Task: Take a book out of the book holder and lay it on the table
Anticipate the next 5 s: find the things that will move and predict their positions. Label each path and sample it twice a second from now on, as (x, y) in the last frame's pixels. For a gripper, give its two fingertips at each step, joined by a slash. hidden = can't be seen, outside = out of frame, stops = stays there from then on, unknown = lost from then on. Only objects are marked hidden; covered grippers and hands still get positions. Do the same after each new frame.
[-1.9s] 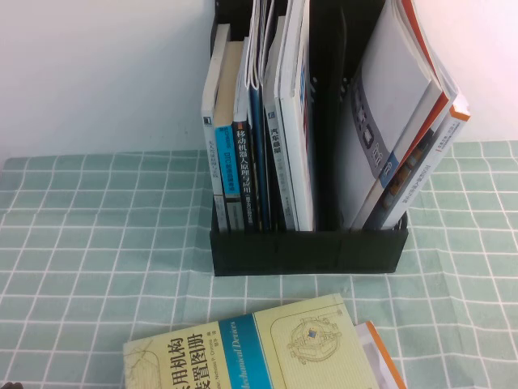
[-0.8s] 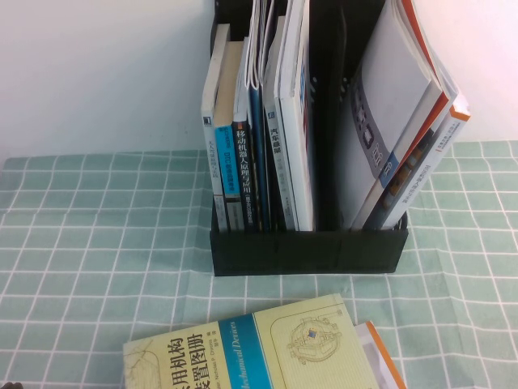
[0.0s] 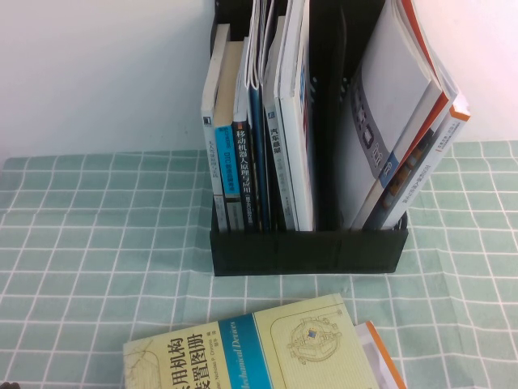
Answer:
robot's left gripper: outside outside outside outside outside outside outside (38, 225)/(38, 225) (215, 132)/(215, 132) (490, 108)/(490, 108) outside

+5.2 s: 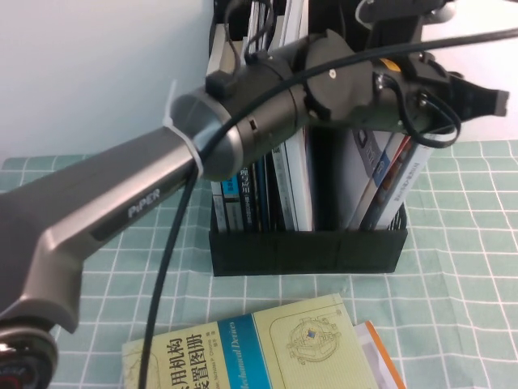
white book with orange trim: (398, 128) (382, 122) (395, 127) (405, 131) (405, 131) (409, 127) (428, 103) (447, 80) (448, 68) (372, 101) (318, 234)
white book with grey band: (376, 117) (359, 112) (351, 110) (345, 109) (345, 109) (347, 110) (358, 112) (369, 114) (379, 117) (388, 122) (391, 122)
book with dark patterned spine: (388, 125) (372, 118) (363, 117) (356, 115) (356, 115) (358, 116) (369, 119) (380, 122) (389, 124) hidden (406, 131)
robot's left gripper: (504, 90)/(504, 90) (466, 91)/(466, 91) (445, 61)/(445, 61) (422, 64)/(422, 64) (419, 67)/(419, 67) (418, 67)/(418, 67) (416, 68)/(416, 68) (399, 32)/(399, 32) outside outside (103, 140)/(103, 140)
robot's right gripper: outside outside outside (461, 225)/(464, 222) (441, 148)/(479, 137) (414, 137)/(445, 134) (406, 142)/(418, 140) (425, 124)/(438, 122) outside (428, 23)/outside (319, 215)/(319, 185)

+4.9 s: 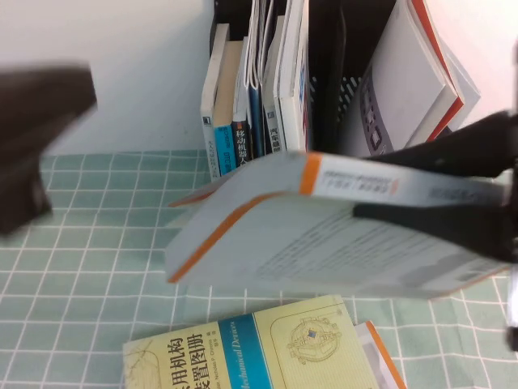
white book with orange trim: (332, 227) (263, 263) (267, 357) (267, 368) (269, 379) stops
robot's left gripper: (90, 72)/(90, 72) (137, 266)/(137, 266) (133, 245)/(133, 245) (140, 267)/(140, 267) (142, 279)/(142, 279) (141, 276)/(141, 276) (141, 276)/(141, 276) (144, 283)/(144, 283) (95, 301)/(95, 301) outside outside
robot's right gripper: (352, 198)/(353, 166) (232, 246)/(232, 224) outside outside outside (491, 98)/(492, 97) outside outside stops

